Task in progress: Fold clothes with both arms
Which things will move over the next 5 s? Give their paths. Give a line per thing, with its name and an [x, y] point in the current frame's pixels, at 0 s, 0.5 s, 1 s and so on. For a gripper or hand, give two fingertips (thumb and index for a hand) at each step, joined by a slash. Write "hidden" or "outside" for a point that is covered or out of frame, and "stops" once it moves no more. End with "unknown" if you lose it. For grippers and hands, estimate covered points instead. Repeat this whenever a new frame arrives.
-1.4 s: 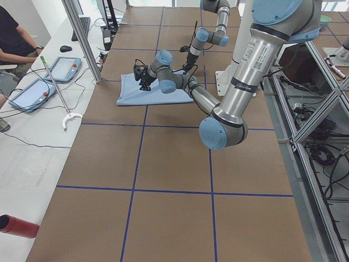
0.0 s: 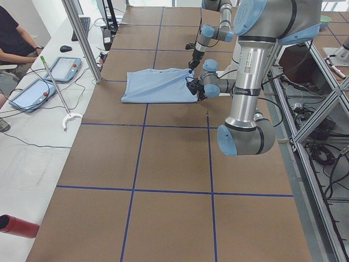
light blue garment: [160, 86] [160, 86] [163, 85] [168, 83] [170, 81] [165, 81] [162, 82] stops
human hand on the right: [42, 49]/[44, 52] [42, 49]/[44, 52] [42, 49]/[44, 52] [42, 49]/[44, 52] [40, 47]/[44, 48] [3, 9]/[1, 4] outside outside outside outside outside
robot's left gripper: [198, 100]/[194, 95] [199, 102]/[196, 97] [198, 99]/[198, 98] [201, 87]/[201, 87] [204, 73]/[204, 73] [177, 71]/[177, 71] [161, 80]/[161, 80] [137, 93]/[137, 92] [130, 97]/[129, 88] [126, 115]/[129, 107] [117, 146]/[124, 134]
robot's right gripper: [190, 74]/[190, 73] [190, 73]/[190, 73] [190, 73]/[190, 73] [197, 68]/[197, 68] [196, 56]/[196, 56] [171, 55]/[171, 55] [157, 63]/[158, 63] [140, 67]/[143, 65] [134, 51]/[141, 48] [141, 24]/[144, 20] [158, 5]/[158, 0]

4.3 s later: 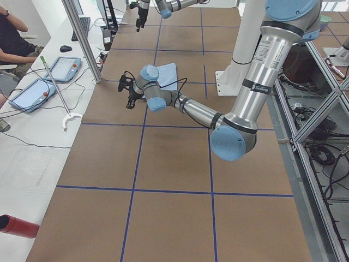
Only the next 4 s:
human hand on the right: outside outside [27, 33]/[31, 36] [37, 44]/[40, 46] [42, 48]/[44, 50] stops
robot's left gripper: [127, 107]/[129, 99] [119, 135]/[125, 125] [126, 164]/[134, 147] [137, 166]/[145, 149] [143, 162]/[149, 144] [145, 172]/[149, 154] [149, 178]/[152, 159] [150, 179]/[152, 160] [147, 184]/[151, 165]
robot's right gripper: [138, 33]/[143, 30] [151, 8]/[151, 3] [167, 5]/[167, 1] [169, 8]/[168, 3] [170, 10]/[170, 6] stops

